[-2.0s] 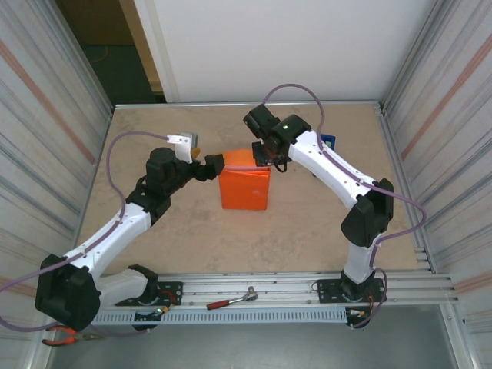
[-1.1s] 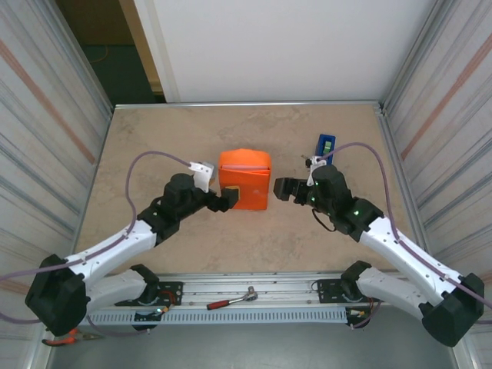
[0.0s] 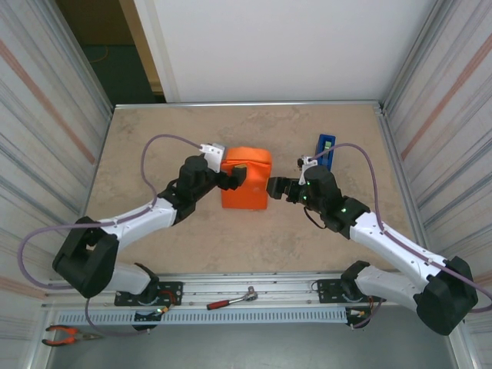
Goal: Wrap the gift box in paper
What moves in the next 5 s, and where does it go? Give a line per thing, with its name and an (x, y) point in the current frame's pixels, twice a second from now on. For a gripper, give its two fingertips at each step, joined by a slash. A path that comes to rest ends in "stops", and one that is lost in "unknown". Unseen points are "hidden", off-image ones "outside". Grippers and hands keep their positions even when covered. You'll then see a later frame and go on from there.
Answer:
robot's left gripper: (221, 156)/(244, 166) (219, 157)/(242, 166) (218, 157)/(241, 166) (217, 159)/(240, 167) (188, 145)/(211, 147) (213, 163)/(235, 169) (209, 161)/(223, 163) (213, 158)/(219, 159) (215, 158)/(225, 160) (174, 143)/(197, 140) (205, 163)/(226, 165)
robot's right gripper: (271, 181)/(295, 181) (268, 179)/(292, 180) (249, 170)/(272, 168) (256, 167)/(268, 166) (261, 165)/(265, 164) (261, 165)/(265, 165) (259, 166)/(263, 166) stops

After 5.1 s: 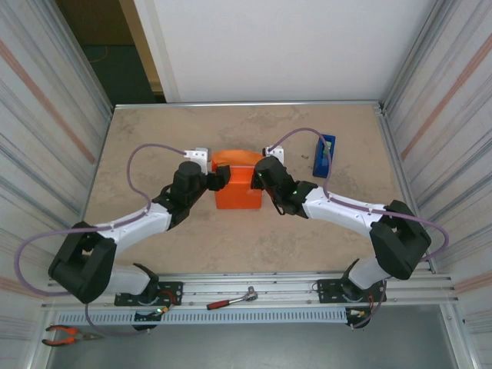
gift box in orange wrapping paper: (238, 181) (240, 178) (242, 179) (242, 182) (242, 182) (242, 182) (243, 181) (245, 181) (247, 182) stops
robot's left gripper: (207, 163)/(226, 165) (222, 154)/(223, 154) (224, 163)/(225, 163) (223, 163)/(224, 163) (223, 163)/(225, 164) (212, 156)/(230, 159) (222, 163)/(227, 164) (226, 163)/(227, 163) (228, 165)/(228, 165) (231, 168)/(231, 168) (223, 165)/(240, 169)
robot's right gripper: (260, 168)/(261, 168) (262, 165)/(263, 165) (264, 171)/(270, 171) (260, 161)/(285, 163) (261, 170)/(266, 170) (265, 169)/(265, 169) (265, 168)/(266, 169) (267, 168)/(268, 168) (264, 169)/(275, 170) (272, 167)/(273, 167) (273, 168)/(273, 168)

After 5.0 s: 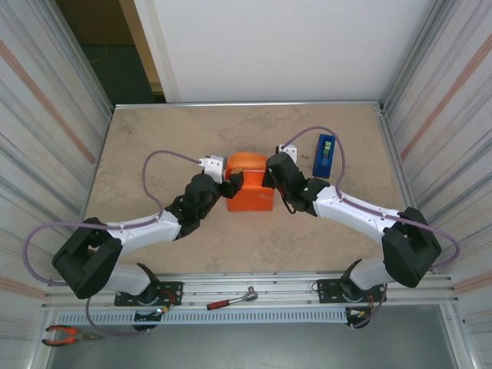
robot's left gripper: (223, 165)/(240, 169) (223, 166)/(241, 169) (222, 166)/(240, 169) (222, 166)/(239, 169) (222, 166)/(239, 169) (222, 166)/(240, 169) (222, 166)/(239, 169) (222, 166)/(239, 169) (222, 166)/(239, 169) (222, 167)/(239, 170) (206, 150)/(223, 151)
robot's right gripper: (273, 168)/(273, 168) (267, 165)/(284, 166) (266, 155)/(284, 157) (266, 154)/(287, 156) (300, 174)/(301, 174) (287, 171)/(287, 172) (273, 168)/(274, 168) (270, 170)/(270, 170) (261, 169)/(261, 169) (256, 174)/(257, 174) (256, 173)/(257, 173)

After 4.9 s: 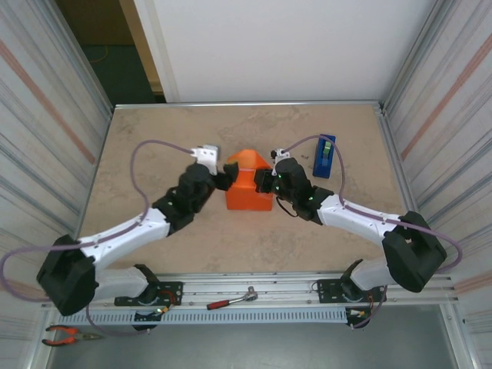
robot's left gripper: (215, 157)/(233, 160) (201, 158)/(207, 157) (218, 165)/(221, 164) (232, 167)/(235, 168) (241, 172)/(243, 173) (241, 174)/(244, 175) (219, 157)/(219, 157) (230, 166)/(230, 166) (239, 174)/(239, 174) (242, 174)/(245, 175) (242, 174)/(244, 174)
robot's right gripper: (256, 173)/(256, 173) (256, 173)/(256, 173) (256, 173)/(256, 173) (256, 173)/(256, 173) (256, 173)/(256, 173) (255, 173)/(256, 173) (255, 173)/(256, 173) (255, 173)/(256, 173) (255, 173)/(256, 173) (256, 173)/(257, 173) (267, 165)/(268, 165)

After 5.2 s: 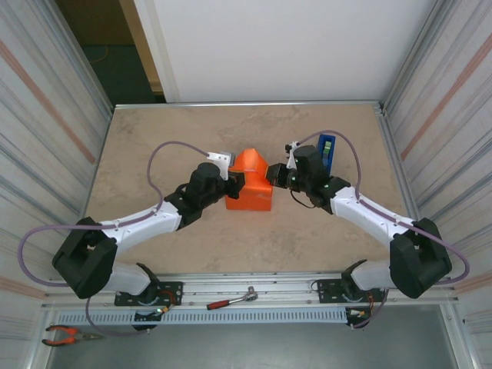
robot's left gripper: (242, 174)/(244, 174) (241, 173)/(247, 174) (242, 172)/(253, 174) stops
robot's right gripper: (266, 171)/(267, 172) (262, 176)/(262, 176) (261, 178)/(261, 178) (262, 177)/(262, 177) (269, 177)/(269, 177) (275, 169)/(280, 170) (269, 167)/(279, 170) (259, 158)/(259, 159) (251, 166)/(251, 167) (256, 169)/(257, 169) (261, 176)/(261, 176)

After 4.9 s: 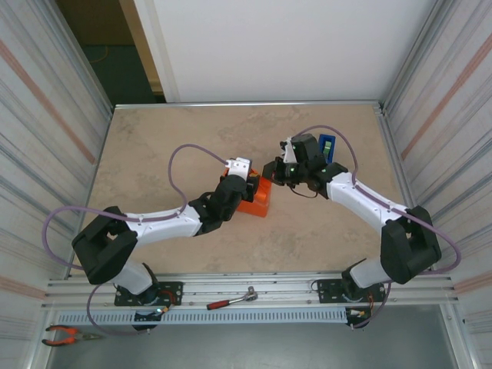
robot's left gripper: (242, 172)/(254, 175) (239, 172)/(252, 176) (225, 142)/(236, 143) (218, 165)/(222, 165) (221, 169)/(222, 169) (228, 173)/(229, 173) (239, 182)/(239, 182) (223, 144)/(223, 145) (240, 151)/(240, 151) (245, 163)/(245, 163) (246, 169)/(246, 169)

